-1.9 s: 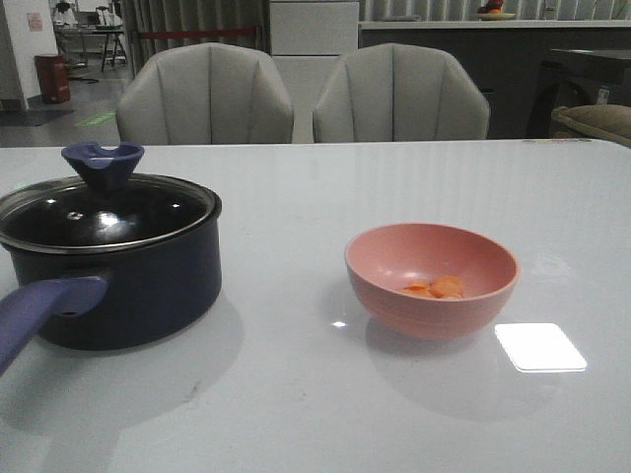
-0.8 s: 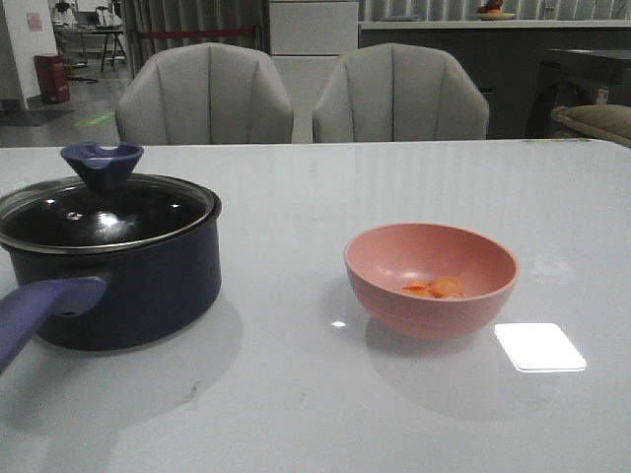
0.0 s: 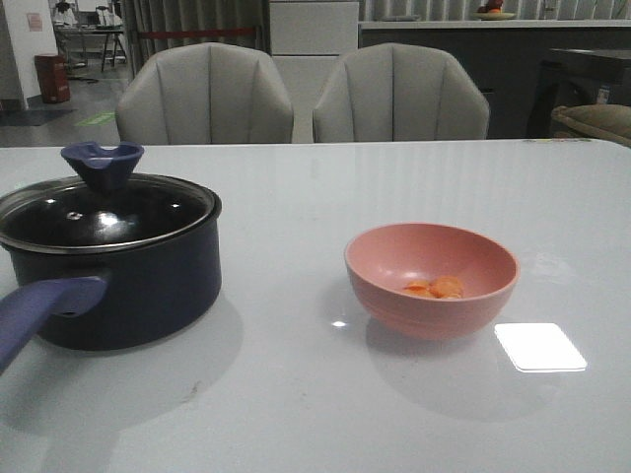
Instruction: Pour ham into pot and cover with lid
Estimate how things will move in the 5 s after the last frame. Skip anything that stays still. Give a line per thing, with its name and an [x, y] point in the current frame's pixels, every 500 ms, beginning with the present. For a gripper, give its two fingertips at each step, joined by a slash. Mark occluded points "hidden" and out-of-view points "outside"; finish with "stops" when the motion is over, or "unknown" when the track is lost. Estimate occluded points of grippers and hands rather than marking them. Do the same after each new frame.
glass lid with blue knob: [107, 205] [107, 205] [107, 205] [107, 205] [107, 205] [107, 205] [107, 205] [105, 193] [61, 144] hidden hidden
robot's left gripper: outside outside outside outside [94, 154]/[177, 150] [137, 203]/[214, 202] [155, 223]/[220, 220] [161, 220]/[215, 218] [102, 156]/[159, 157] outside outside

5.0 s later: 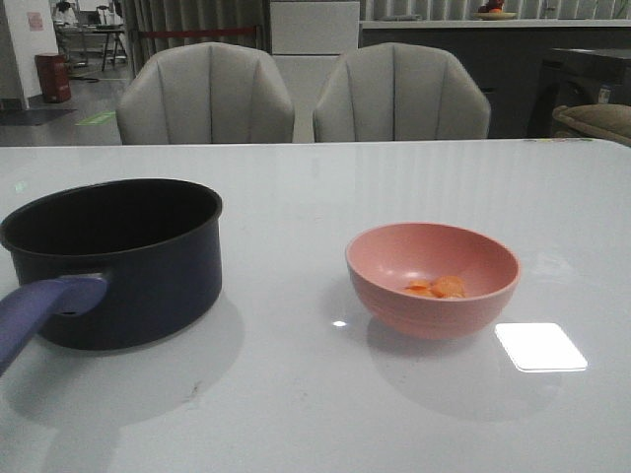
robot's right gripper: outside outside outside outside outside outside outside outside outside [600, 131]/outside [480, 195]/[538, 206]

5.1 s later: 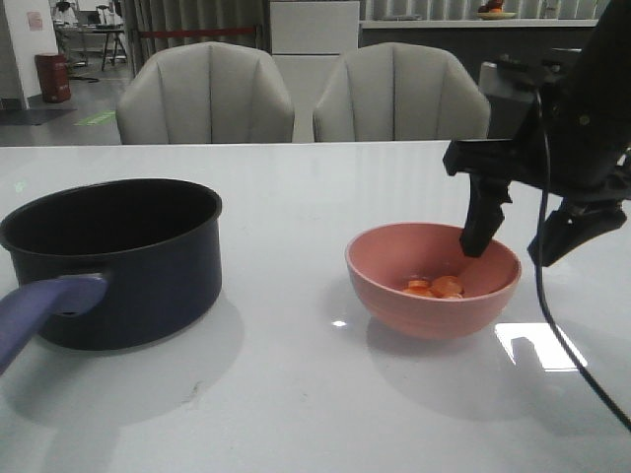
pink bowl: [432, 280] [433, 273] [293, 132] [108, 89] [67, 67] [78, 84] [86, 79] [85, 87] [309, 115] [407, 159] [418, 211]
orange ham slices: [435, 291] [437, 285] [297, 150] [119, 130] [81, 129] hidden hidden hidden hidden hidden hidden
robot's right gripper: [478, 211]/[532, 221] [485, 242]/[505, 246] [340, 93]/[359, 97] [173, 29]/[194, 28] outside outside outside [139, 25]/[163, 25] [375, 60]/[392, 63] [474, 162]/[492, 164] [467, 216]/[493, 218]

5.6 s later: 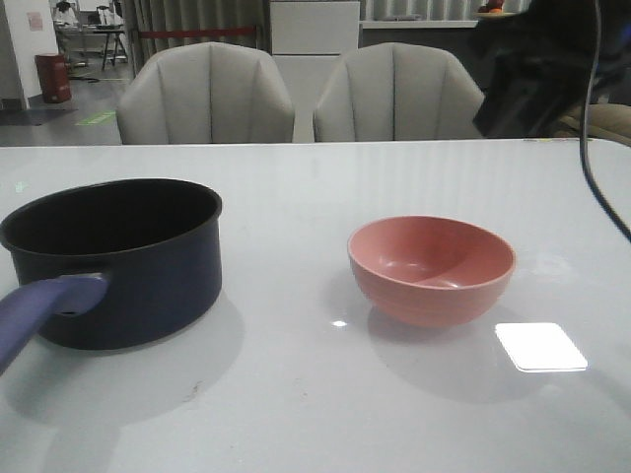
robot's right gripper: [494, 83]/[533, 82] outside outside stops

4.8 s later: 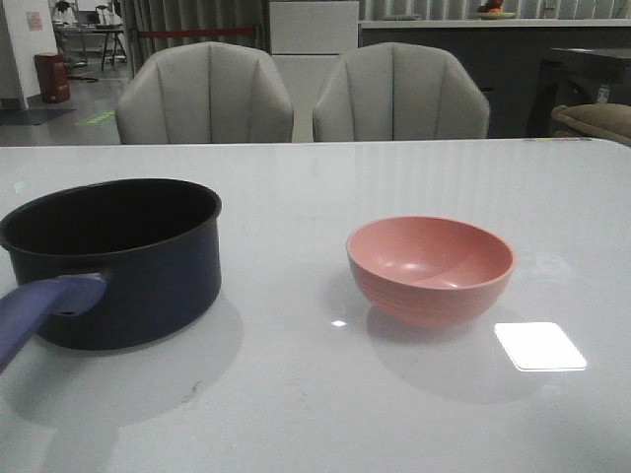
glass lid with blue knob: hidden hidden [13, 136] [76, 171] [111, 194] [110, 200] stops
robot's left gripper: outside outside [70, 154]/[121, 149] [167, 207]/[212, 209] [170, 226]/[218, 228] [175, 190]/[225, 191] [144, 119]/[191, 118] outside outside stops

